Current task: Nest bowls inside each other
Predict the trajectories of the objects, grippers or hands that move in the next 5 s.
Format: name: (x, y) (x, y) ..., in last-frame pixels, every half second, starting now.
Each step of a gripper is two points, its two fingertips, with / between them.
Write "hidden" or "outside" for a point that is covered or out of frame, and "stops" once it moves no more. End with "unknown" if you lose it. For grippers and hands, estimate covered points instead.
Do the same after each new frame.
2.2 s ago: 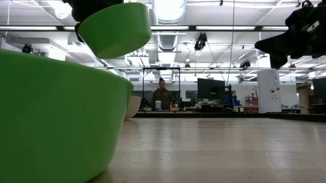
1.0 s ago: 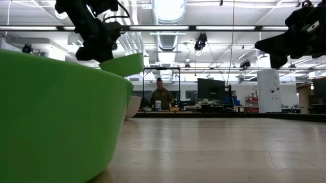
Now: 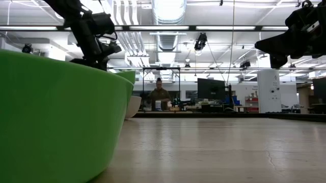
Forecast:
green bowl: (117, 79) (120, 89) (121, 94) (121, 97) hidden hidden hidden hidden hidden hidden hidden
left gripper: (102, 83)/(105, 82) (106, 91)/(109, 90) (107, 95)/(111, 94) (106, 96)/(111, 95) (104, 96)/(113, 95) (104, 96)/(113, 95) (104, 96)/(113, 95) (105, 94)/(114, 93) (106, 89)/(115, 87) (105, 82)/(115, 80) (104, 89)/(114, 87)

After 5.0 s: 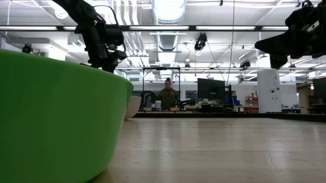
left gripper: (104, 89)/(114, 87) (104, 86)/(114, 84) (103, 83)/(113, 81) (98, 72)/(105, 70) (90, 59)/(94, 57) (78, 43)/(85, 41) (70, 34)/(81, 32) (61, 41)/(76, 40) (49, 49)/(66, 48) (39, 60)/(59, 60) (31, 75)/(55, 74)

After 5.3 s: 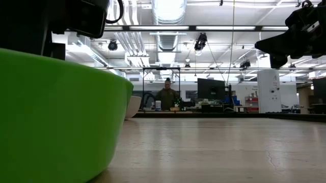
green bowl: (46, 118) (46, 118) (45, 114) (40, 93) (36, 73) (39, 51) (50, 38) (62, 40) (71, 48) (96, 60) (121, 71)
left gripper: (27, 84)/(52, 83) (25, 90)/(42, 88) (24, 92)/(34, 90) (24, 79)/(34, 78) (24, 67)/(33, 66) (28, 50)/(36, 49) (37, 38)/(44, 37) (49, 38)/(54, 37) (57, 46)/(62, 45) (79, 57)/(83, 56) (101, 69)/(104, 68)

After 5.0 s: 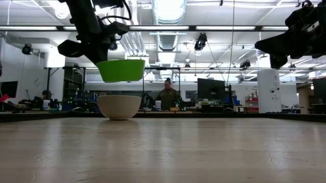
green bowl: (121, 71) (120, 76) (119, 79) (118, 81) (117, 83) (119, 89) (121, 98) (119, 101) hidden hidden hidden
left gripper: (101, 69)/(104, 68) (100, 75)/(103, 74) (100, 79)/(103, 78) (100, 81)/(103, 80) (100, 83)/(103, 82) (103, 90)/(105, 88) (104, 97)/(107, 95) (103, 98)/(106, 97) (103, 98)/(108, 97) stops

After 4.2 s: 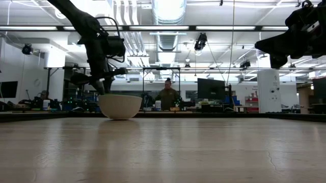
left gripper: (103, 99)/(108, 98) (102, 97)/(108, 96) (101, 96)/(108, 95) (100, 90)/(108, 89) (99, 77)/(107, 74) (89, 63)/(96, 60) (77, 54)/(81, 51) (55, 45)/(58, 44) outside outside outside

